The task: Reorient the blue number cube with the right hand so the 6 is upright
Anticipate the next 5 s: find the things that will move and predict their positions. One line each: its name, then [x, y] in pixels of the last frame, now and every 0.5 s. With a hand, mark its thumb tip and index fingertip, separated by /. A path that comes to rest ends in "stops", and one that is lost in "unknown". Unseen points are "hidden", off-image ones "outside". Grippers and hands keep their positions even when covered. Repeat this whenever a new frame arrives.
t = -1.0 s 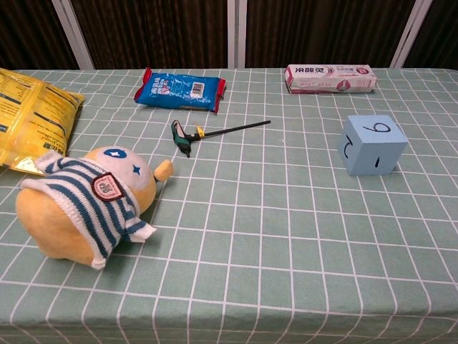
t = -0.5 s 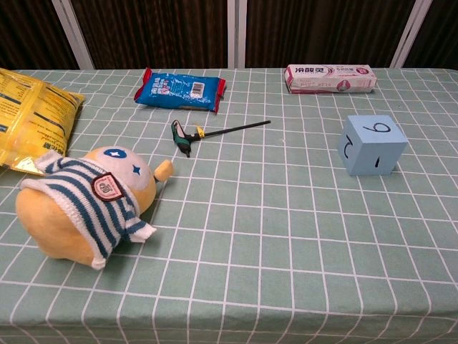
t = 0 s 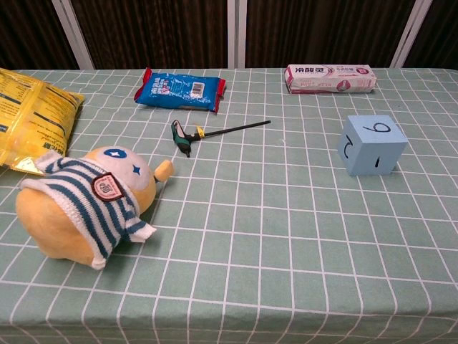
blue number cube: [372, 145] [372, 145] [371, 145] [367, 145] [343, 140] [325, 129] [313, 121] [309, 129] [309, 128] [311, 127] [313, 126]
right robot hand: outside outside outside [457, 194]/[392, 159] [428, 184]/[353, 149] [390, 159]/[318, 131] [365, 138]/[298, 119] [351, 140]/[287, 126] [344, 130]/[283, 118] [338, 119]/[281, 109] [344, 113]/[287, 102]

